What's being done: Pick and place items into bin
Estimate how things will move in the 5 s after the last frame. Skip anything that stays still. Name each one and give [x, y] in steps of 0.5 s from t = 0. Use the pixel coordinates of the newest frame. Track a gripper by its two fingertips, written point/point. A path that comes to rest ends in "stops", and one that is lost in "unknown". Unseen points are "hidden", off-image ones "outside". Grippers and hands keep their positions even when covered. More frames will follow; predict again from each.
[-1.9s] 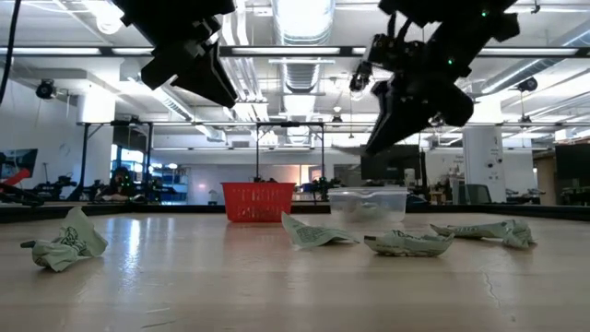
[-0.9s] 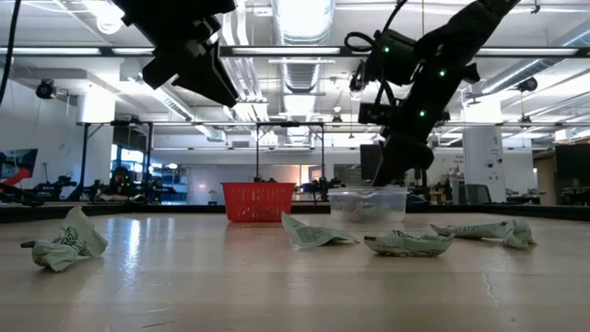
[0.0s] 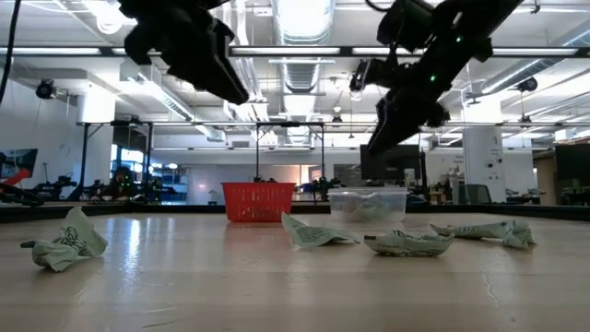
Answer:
crumpled green paper: [314, 233] [314, 233] [314, 233] [314, 233] [318, 236] [317, 231] [306, 210] [281, 168] [261, 137] [259, 164] [258, 210]
robot's left gripper: [242, 98]/[239, 100] [277, 137]/[271, 139] [278, 182]/[274, 182] [283, 204]/[281, 204] [294, 214]/[292, 214] [292, 216]/[291, 216] [293, 203]/[293, 203] [275, 142]/[275, 142] [248, 123]/[248, 123] [246, 141]/[246, 141] [244, 138]/[246, 141]
robot's right gripper: [370, 157]/[368, 155] [389, 141]/[381, 143] [412, 164]/[404, 166] [414, 170]/[406, 171] [413, 170]/[407, 171] [413, 171]/[408, 172] [413, 171]/[408, 172] [412, 171]/[408, 171] [401, 163]/[398, 163] stops

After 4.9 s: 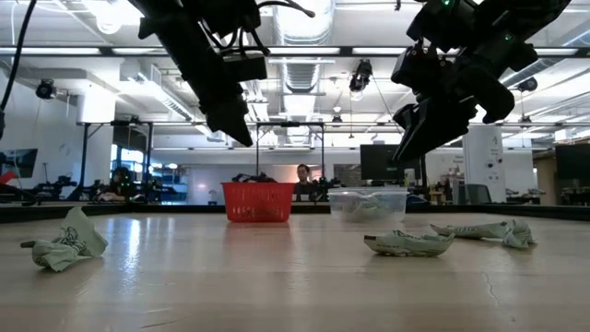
crumpled green paper: [473, 231] [473, 231] [473, 231] [473, 231] [473, 231] [473, 231] [473, 231] [470, 230] [459, 220] [427, 174] [388, 137]
robot's left gripper: [245, 138]/[246, 140] [247, 132]/[249, 136] [248, 126]/[249, 129] [225, 150]/[226, 155] [229, 120]/[231, 123] [228, 118]/[229, 122] [228, 118]/[229, 121] [228, 118]/[229, 121] [228, 117]/[229, 121] stops
robot's right gripper: [400, 162]/[397, 163] [438, 169]/[431, 172] [487, 186]/[481, 192] [450, 161]/[449, 165] [474, 196]/[473, 199] [481, 194]/[479, 202] [470, 222]/[475, 229] [468, 249]/[472, 243] [465, 235]/[465, 232] [451, 212]/[451, 212] [388, 134]/[388, 134]

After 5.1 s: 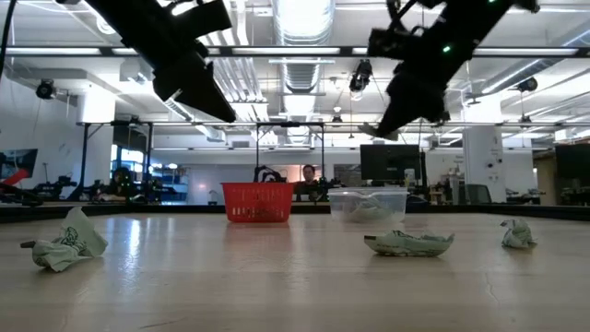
crumpled green paper: [378, 132] [371, 175] [371, 197] stops
crumpled green paper: [518, 234] [518, 234] [518, 234] [518, 234] [518, 234] [518, 234] [518, 234] [518, 234] [513, 234] [494, 226] [426, 178]
robot's left gripper: [230, 112]/[231, 115] [229, 112]/[230, 115] [231, 110]/[232, 113] [233, 109]/[235, 111] [234, 108]/[235, 111] [237, 106]/[239, 108] stops
robot's right gripper: [381, 134]/[381, 134] [375, 177]/[375, 177] [374, 180]/[374, 179] [376, 176]/[376, 172] [426, 169]/[416, 171] [532, 178]/[506, 183] [525, 209]/[486, 206] [542, 224]/[493, 219] [541, 240]/[501, 234] [509, 234]/[503, 233] [458, 195]/[458, 195]

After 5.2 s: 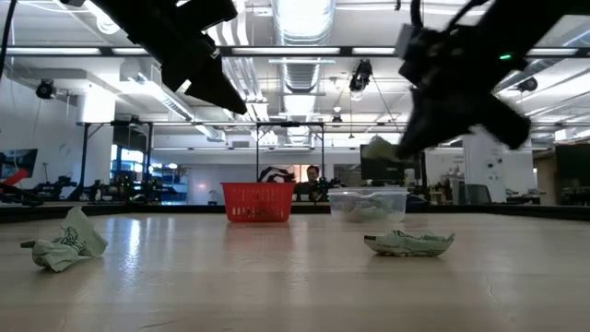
crumpled green paper: [387, 150] [372, 176] [372, 201] stops
crumpled green paper: [68, 242] [68, 242] [68, 242] [68, 242] [68, 242] [67, 241] [64, 241] [72, 242] [138, 211] [220, 168] [256, 158]
robot's left gripper: [241, 105]/[242, 107] [241, 105]/[242, 107] [239, 109]/[240, 111] [206, 95]/[195, 92] [134, 85]/[107, 78] [94, 186]/[60, 192] [102, 197]/[70, 205] [104, 213]/[71, 223] [87, 212]/[86, 212] [205, 149]/[204, 149] [244, 150]/[244, 150]
robot's right gripper: [402, 158]/[402, 158] [381, 178]/[381, 178] [373, 179]/[373, 175] [374, 142]/[371, 140] [386, 125]/[382, 126] [383, 118]/[380, 120] [387, 130]/[384, 131] [390, 138]/[387, 139] stops

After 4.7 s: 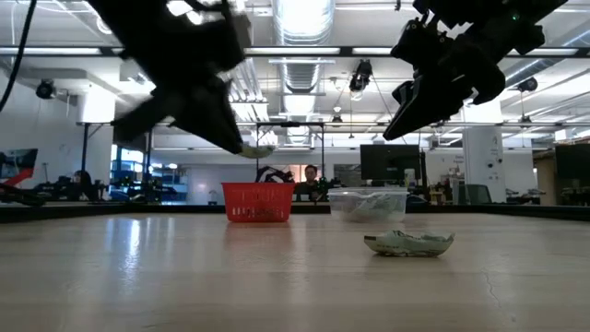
crumpled green paper: [253, 150] [258, 162] [257, 207] stops
crumpled green paper: [408, 244] [408, 244] [408, 244] [408, 244] [408, 244] [408, 244] [407, 244] [399, 242] [394, 241] [393, 238] [383, 189]
robot's left gripper: [234, 143]/[234, 143] [245, 154]/[245, 154] [245, 153]/[244, 158] [251, 113]/[251, 117] [235, 69]/[232, 71] [226, 61]/[222, 62] [220, 56]/[215, 56] [220, 56]/[215, 56] [218, 57]/[214, 57] [218, 56]/[214, 56] [213, 63]/[208, 64]
robot's right gripper: [389, 138]/[386, 138] [389, 137]/[386, 137] [393, 136]/[390, 138] [431, 89]/[423, 93] [416, 139]/[398, 148] [411, 211]/[373, 220] [398, 224]/[366, 229] [412, 235]/[380, 235] [409, 245]/[385, 243] [398, 245]/[390, 244] [393, 207]/[390, 206]

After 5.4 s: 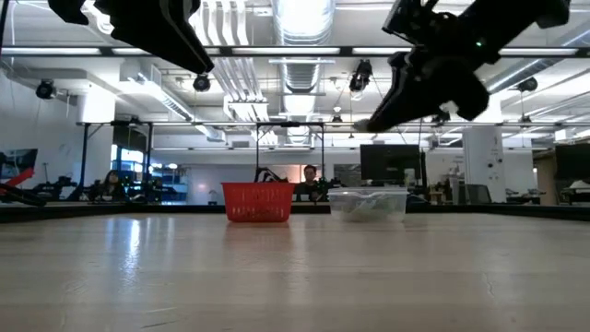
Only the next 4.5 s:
crumpled green paper: [370, 125] [365, 145] [369, 176] [372, 198] stops
robot's left gripper: [211, 65]/[205, 66] [137, 114]/[122, 108] [54, 126]/[30, 111] [1, 122]/outside outside outside outside outside outside outside
robot's right gripper: [371, 132]/[370, 131] [363, 139]/[364, 139] [371, 181]/[371, 180] [363, 176]/[365, 170] [354, 143]/[354, 143] [359, 145]/[357, 145] [364, 153]/[362, 153] stops

